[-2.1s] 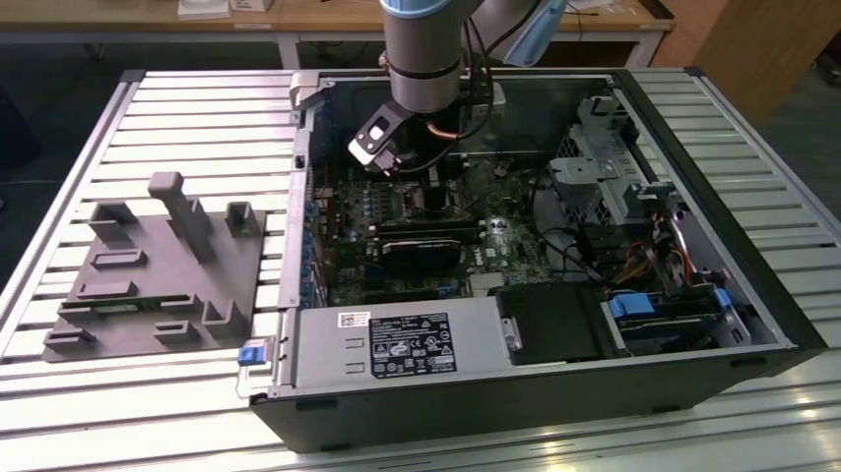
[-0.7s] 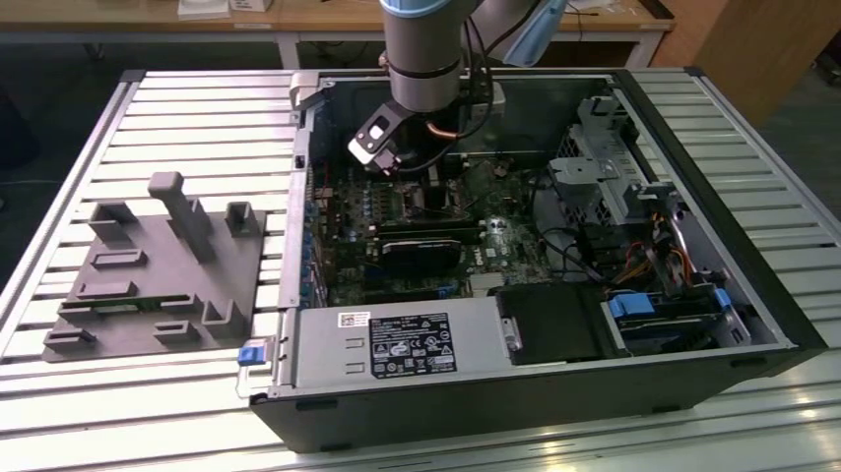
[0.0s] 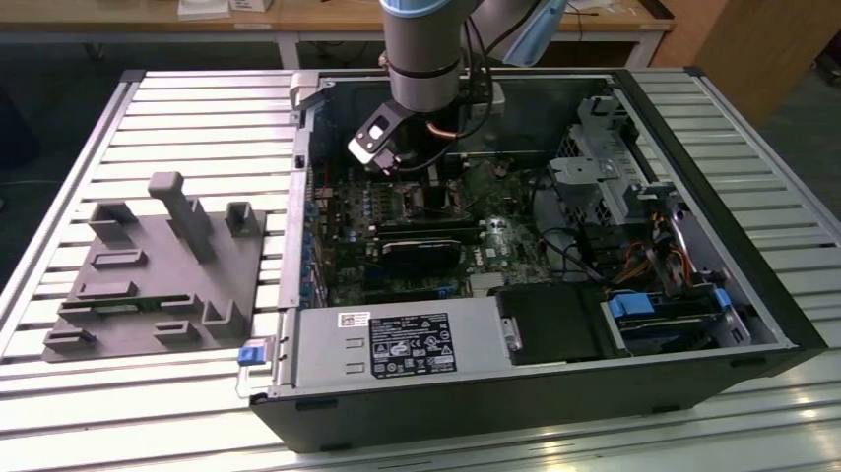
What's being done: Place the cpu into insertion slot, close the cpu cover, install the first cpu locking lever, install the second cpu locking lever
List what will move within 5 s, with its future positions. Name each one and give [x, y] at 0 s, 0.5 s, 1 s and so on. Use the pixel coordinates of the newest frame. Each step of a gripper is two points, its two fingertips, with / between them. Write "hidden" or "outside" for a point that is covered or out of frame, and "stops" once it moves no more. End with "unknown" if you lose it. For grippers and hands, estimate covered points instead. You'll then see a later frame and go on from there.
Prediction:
gripper: [433, 219]/[429, 196] [433, 219]/[429, 196] [433, 219]/[429, 196] [433, 221]/[429, 194] [433, 220]/[429, 194] [434, 217]/[429, 190] [434, 212]/[430, 186] [434, 211]/[430, 185] [434, 210]/[430, 187] [433, 206]/[431, 193] [432, 201]/[432, 198]

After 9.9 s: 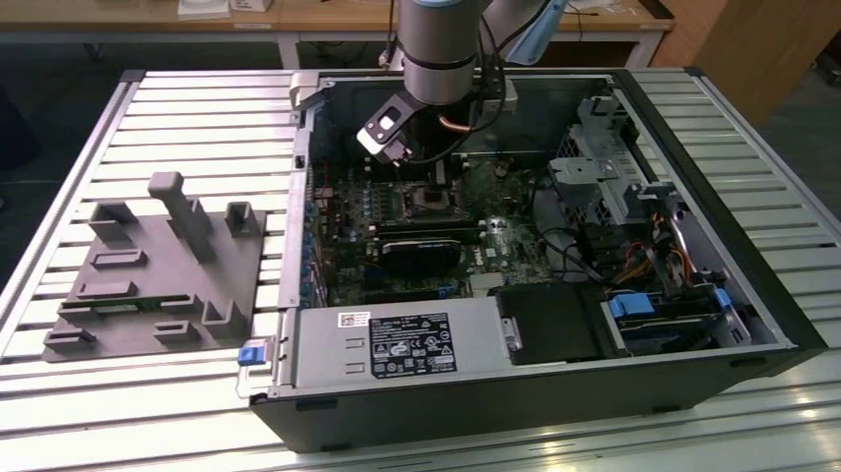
gripper: [434, 205]/[434, 204] [434, 204]/[434, 203] [434, 201]/[434, 200] [435, 197]/[434, 196] [435, 192]/[435, 192] [436, 187]/[436, 187] [437, 181]/[437, 181] [437, 178]/[437, 178] [437, 178]/[437, 178] [439, 178]/[439, 178] [445, 178]/[445, 177]

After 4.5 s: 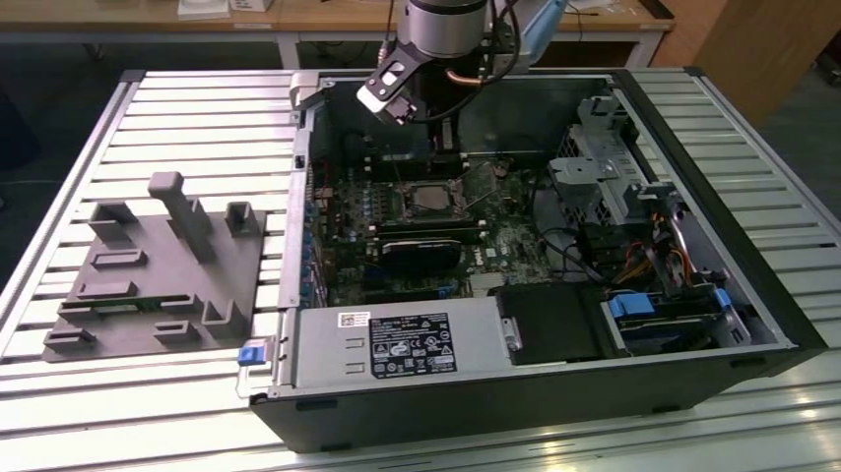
gripper: [439, 178]/[439, 178] [445, 178]/[445, 177] [447, 178]/[447, 177] [449, 178]/[449, 177] [451, 177]/[451, 177] [453, 177]/[453, 177] [456, 177]/[456, 177] [460, 177]/[460, 177] [463, 177]/[463, 176] [468, 176]/[468, 176] [473, 176]/[473, 176]

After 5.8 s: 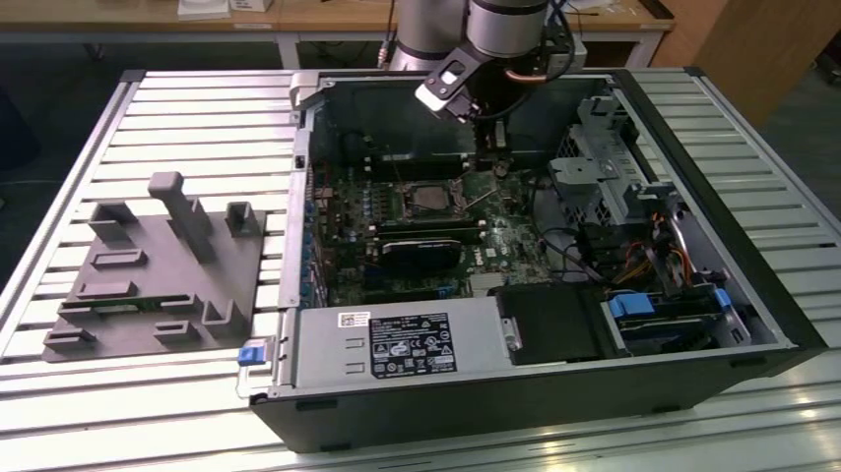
gripper: [482, 176]/[482, 175] [487, 175]/[487, 175] [492, 175]/[492, 175] [497, 175]/[497, 175] [504, 174]/[504, 174] [510, 174]/[509, 174] [510, 175]/[510, 174] [509, 179]/[508, 179] stops

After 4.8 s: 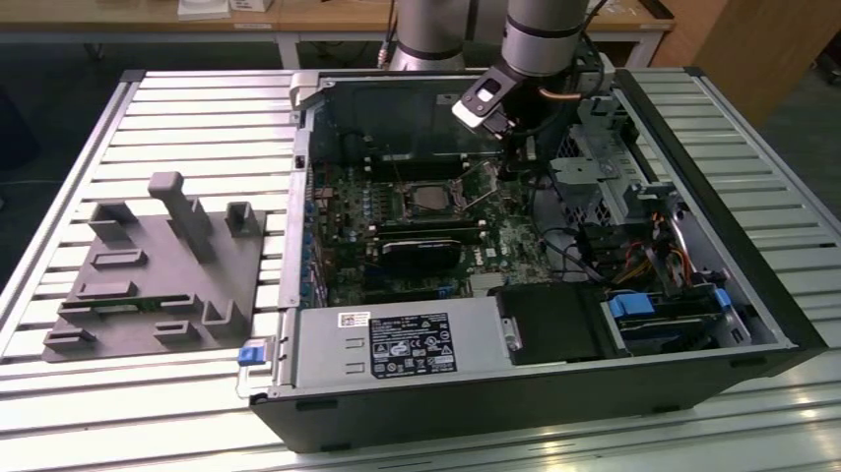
metal CPU socket cover: [477, 185] [477, 185] [476, 184] [473, 183] [470, 182] [466, 182] [457, 185] [447, 189] [438, 193] stops
gripper: [507, 185]/[507, 185] [504, 185]/[504, 185] [499, 185]/[499, 185] [495, 186]/[495, 185] [489, 186]/[489, 186] [482, 186]/[482, 186] [475, 187]/[475, 186] [470, 187]/[470, 187] [463, 188]/[463, 187] [455, 188]/[455, 188] [448, 189]/[448, 189]

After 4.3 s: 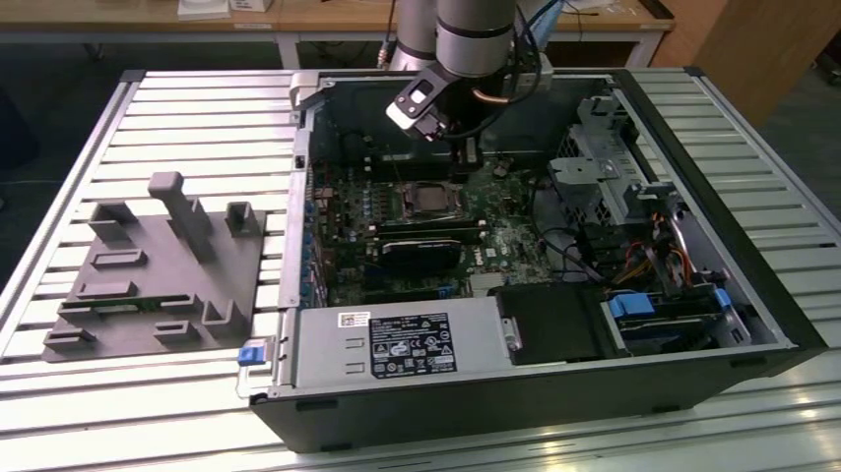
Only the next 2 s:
gripper: [458, 188]/[458, 188] [450, 189]/[450, 188] [445, 190]/[445, 190] [438, 193]/[438, 193] [434, 196]/[434, 195]

